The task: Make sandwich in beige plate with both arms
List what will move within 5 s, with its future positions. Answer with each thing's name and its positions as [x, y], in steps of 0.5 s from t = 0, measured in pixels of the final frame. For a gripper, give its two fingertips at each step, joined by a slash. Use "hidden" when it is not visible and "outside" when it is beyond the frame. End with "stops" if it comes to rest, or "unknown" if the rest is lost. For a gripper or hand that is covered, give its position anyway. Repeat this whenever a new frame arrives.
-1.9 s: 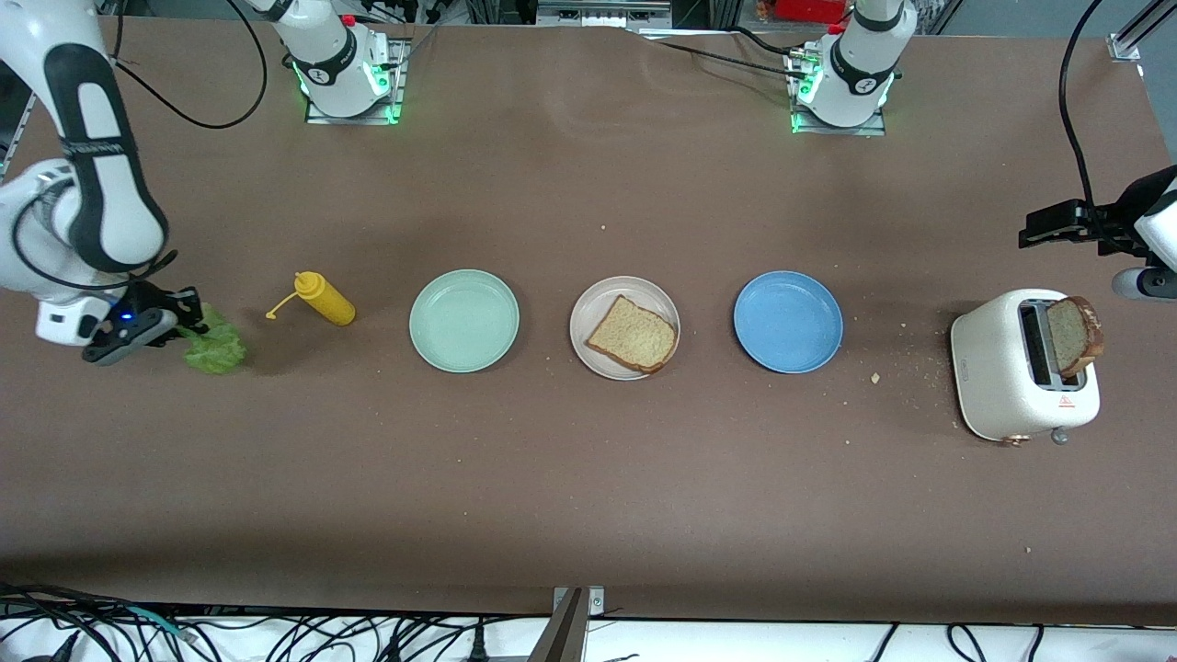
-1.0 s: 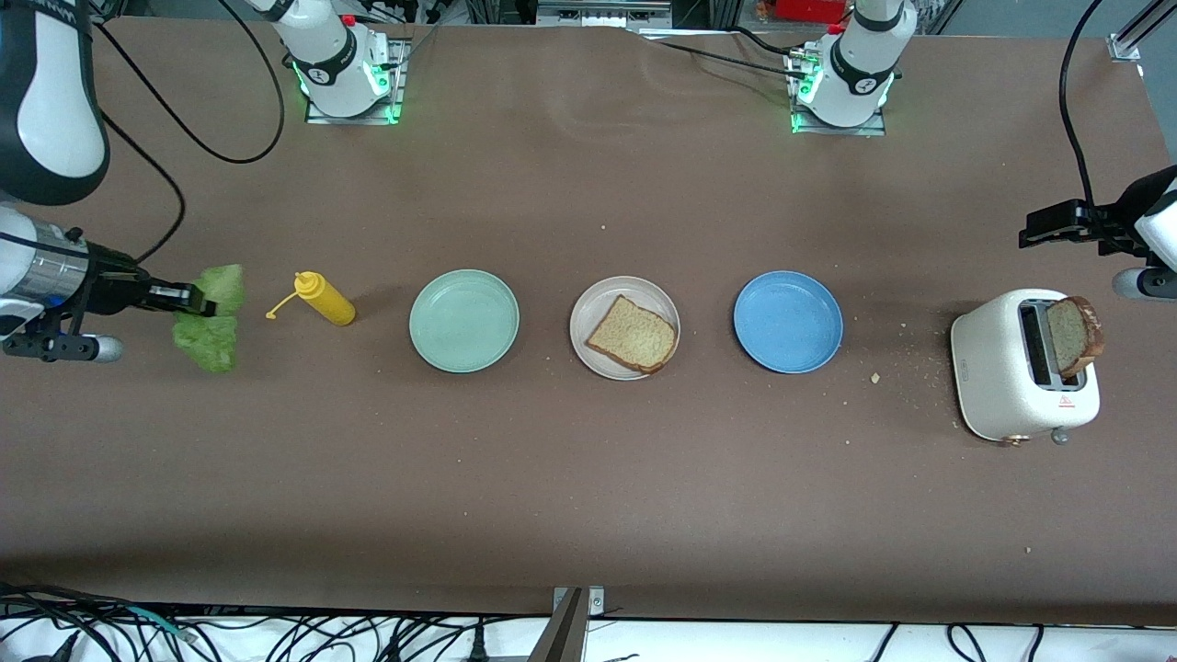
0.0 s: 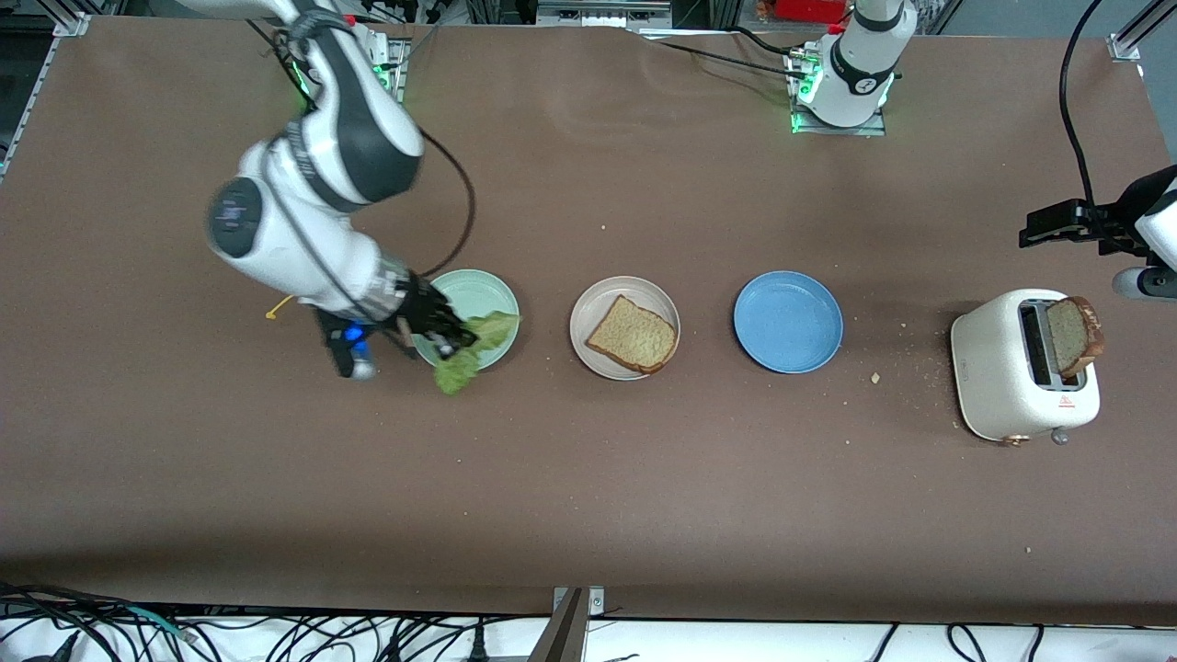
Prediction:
green lettuce leaf: [471, 349] [569, 345] [622, 343] [622, 345] [619, 346] [612, 348] stops
robot's left gripper: [1024, 239]/[1097, 245] [1024, 239]/[1097, 245] [1024, 239]/[1097, 245] [1024, 239]/[1097, 245] [1024, 239]/[1097, 245] [1024, 239]/[1097, 245] [1024, 239]/[1097, 245] [1041, 241]/[1116, 245] [1084, 284]/[1158, 292] [1080, 321]/[1147, 328] [1056, 326]/[1095, 330]
robot's right gripper: [468, 334]/[471, 340] [587, 329]/[589, 335] [629, 328]/[630, 333] [625, 328]/[627, 333] [618, 320]/[628, 346] [554, 319]/[570, 367] [399, 304]/[432, 349] [208, 301]/[262, 323] [106, 305]/[173, 310] [120, 305]/[187, 309] [116, 305]/[183, 309]

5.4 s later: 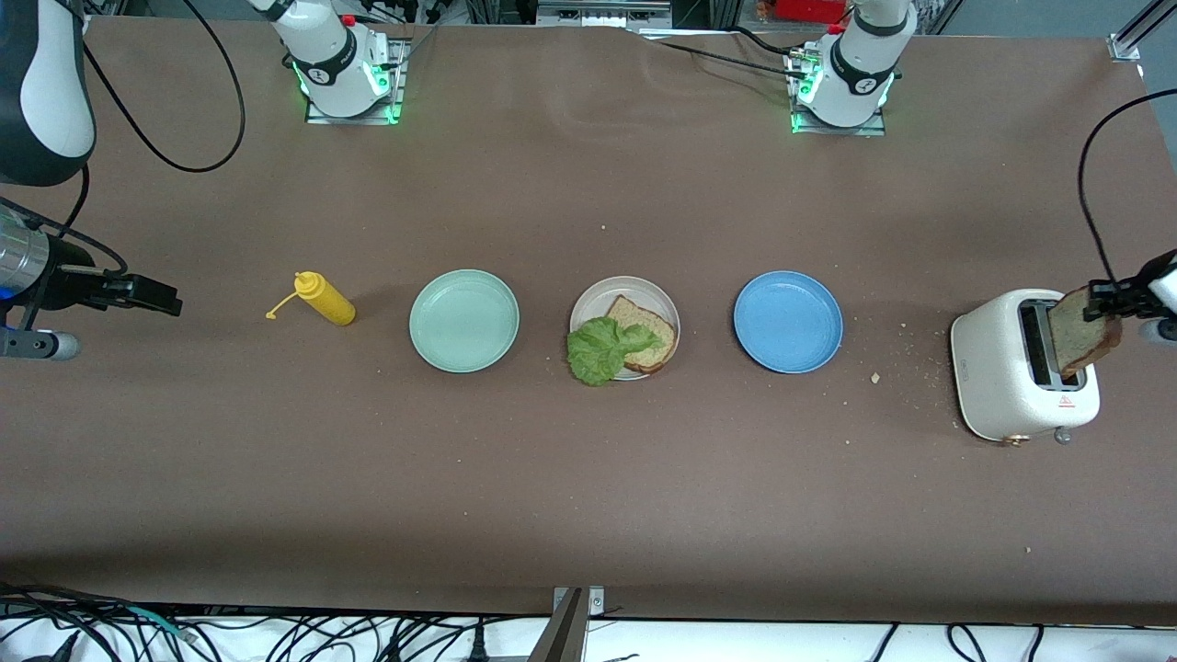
bread slice: [1083, 329] [1054, 288] [858, 297] [699, 327] [653, 331] [636, 325] stops
robot's left gripper: [1086, 315]/[1093, 316] [1081, 269]/[1086, 271] [872, 286]/[875, 288] [707, 320]/[710, 322] [652, 326]/[654, 328] [637, 314]/[640, 316] [636, 314]/[653, 323] [670, 338]/[701, 351] [786, 370]/[827, 386] [917, 366]/[969, 379] [990, 320]/[1051, 333]

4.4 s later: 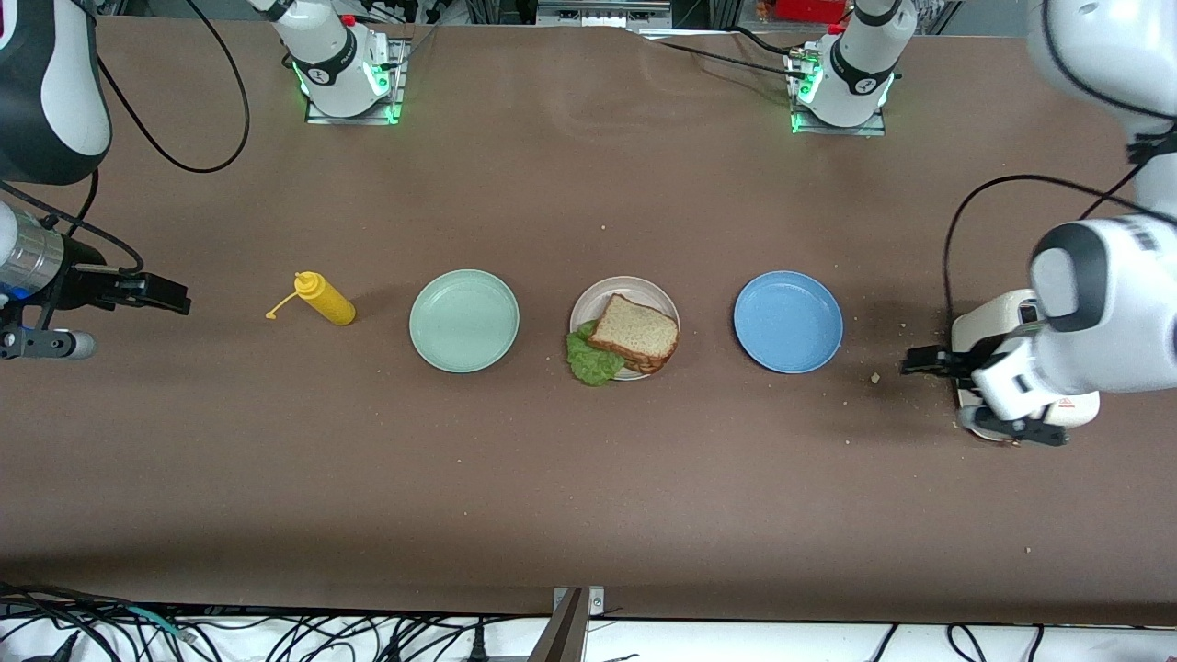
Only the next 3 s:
robot's left gripper: [904, 367]/[956, 381] [985, 326]/[1046, 339] [1008, 274]/[1076, 283] [1005, 243]/[1080, 252] stops

